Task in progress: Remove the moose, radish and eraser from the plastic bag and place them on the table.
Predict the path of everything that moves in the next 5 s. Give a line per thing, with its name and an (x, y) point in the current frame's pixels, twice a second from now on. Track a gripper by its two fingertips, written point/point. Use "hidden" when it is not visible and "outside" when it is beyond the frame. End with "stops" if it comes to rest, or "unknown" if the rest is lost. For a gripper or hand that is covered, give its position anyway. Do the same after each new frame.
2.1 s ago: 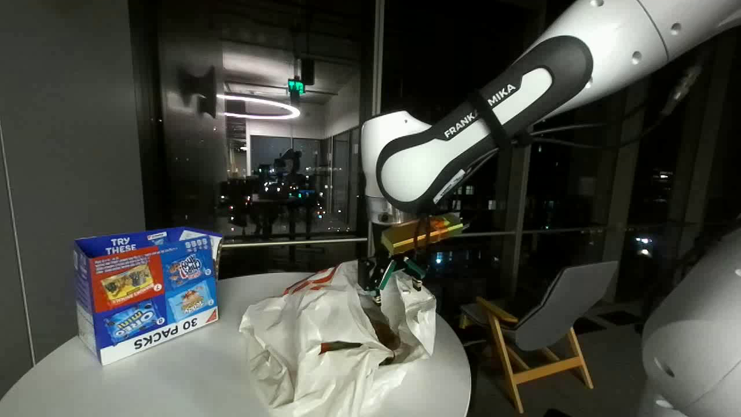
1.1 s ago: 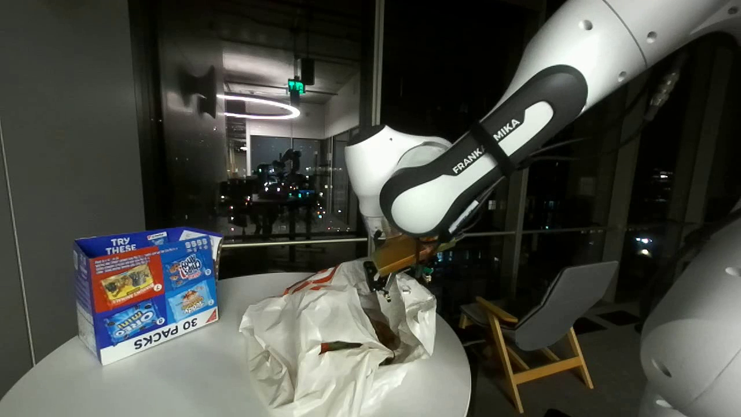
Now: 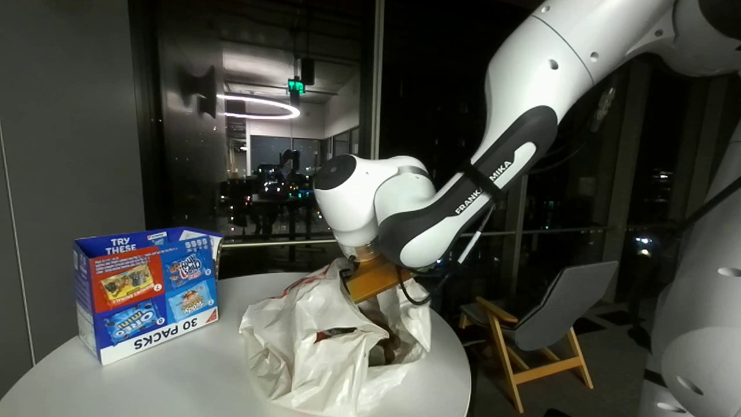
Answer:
brown plush moose: (366, 331) (366, 331) (366, 331) (365, 331) (364, 330) (364, 317) (363, 299) (359, 282) (341, 272) (310, 266) (277, 247)
gripper: (399, 276)/(364, 292) (373, 287)/(338, 304) (381, 327)/(348, 345) (369, 335)/(347, 348) (363, 337)/(359, 339) (381, 324)/(379, 326) (384, 306)/(384, 306) (390, 292)/(390, 292) (378, 274)/(378, 274) (334, 285)/(334, 285) (293, 267)/(292, 268)

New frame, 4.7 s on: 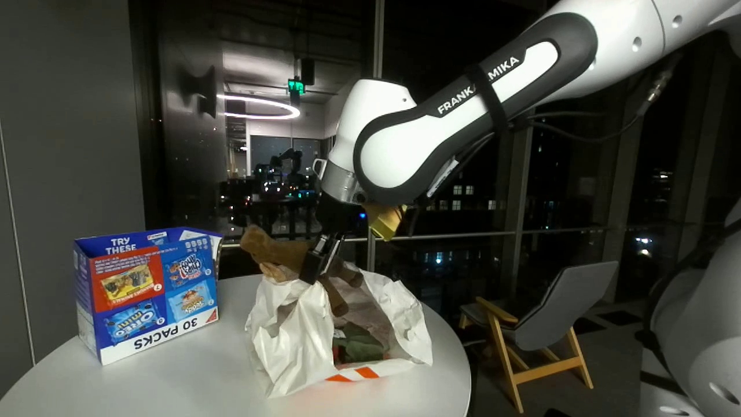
brown plush moose: (295, 262) (262, 235) (221, 228) (183, 237) (193, 283) (179, 310) (163, 351) (150, 391) (171, 395) stops
gripper: (317, 279)/(316, 280) (277, 260)/(275, 261) (249, 249)/(246, 252) (214, 262)/(211, 265) (217, 302)/(215, 305) (204, 332)/(202, 335) (209, 386)/(208, 389) (194, 368)/(180, 392) (236, 293)/(211, 331) (310, 254)/(285, 284) (384, 253)/(356, 279)

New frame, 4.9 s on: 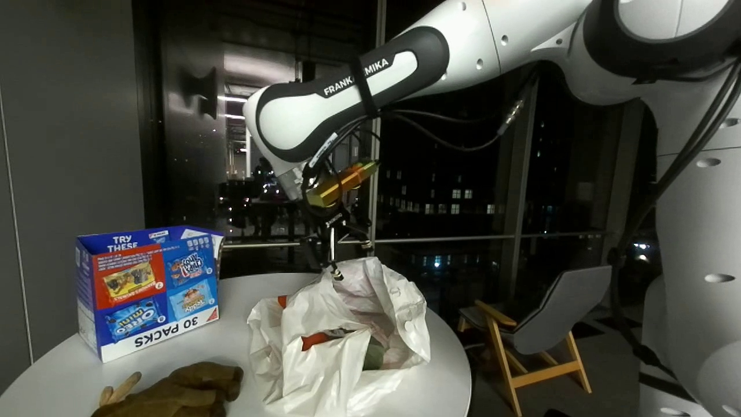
gripper: (367, 250)/(340, 276) (409, 276)/(379, 303) (399, 293)/(371, 325) (384, 281)/(357, 314) (378, 302)/(350, 330) (377, 315)/(350, 340) (379, 323)/(352, 351) (379, 341)/(354, 362) (368, 354)/(359, 360) (366, 355)/(362, 358) (362, 332)/(359, 334)

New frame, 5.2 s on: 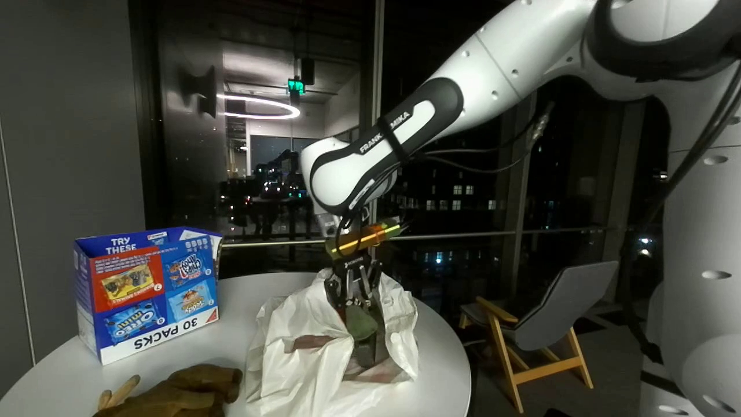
red plush radish with green leaves: (348, 322) (363, 290) (358, 264) (281, 284) (233, 298) (184, 339) (188, 372) (200, 396) (206, 407) stops
gripper: (367, 308)/(364, 310) (383, 274)/(380, 275) (374, 249)/(371, 250) (299, 263)/(296, 266) (245, 265)/(242, 268) (204, 302)/(200, 306) (189, 314)/(174, 329) (257, 274)/(226, 306) (332, 257)/(301, 285) (386, 269)/(354, 292) (401, 276)/(361, 290)

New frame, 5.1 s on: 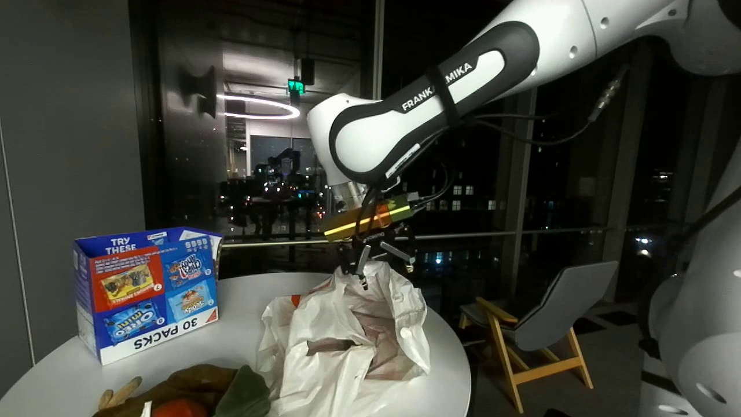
black rectangular eraser: (353, 349) (353, 349) (355, 349) (357, 349) (357, 349) (358, 349) (358, 349) (357, 349) (359, 328) (368, 300) (374, 281)
gripper: (409, 272)/(368, 285) (420, 282)/(382, 302) (405, 281)/(371, 306) (382, 293)/(349, 316) (379, 308)/(345, 329) (385, 328)/(351, 350) (378, 344)/(345, 363) (371, 351)/(349, 363) (370, 330)/(348, 340) (389, 298)/(366, 307) (404, 276)/(388, 284)

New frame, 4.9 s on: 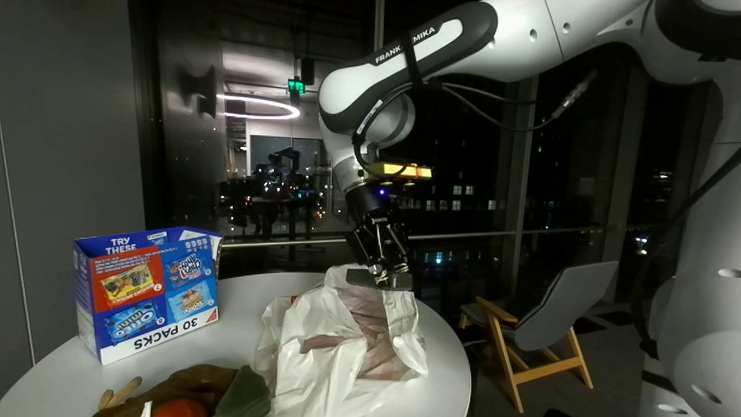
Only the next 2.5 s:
black rectangular eraser: (380, 279) (333, 293) (275, 296) (233, 314) (243, 349) (241, 347)
gripper: (405, 278)/(387, 285) (364, 291)/(349, 304) (292, 290)/(276, 312) (258, 305)/(240, 331) (254, 295)/(223, 335) (315, 264)/(281, 301)

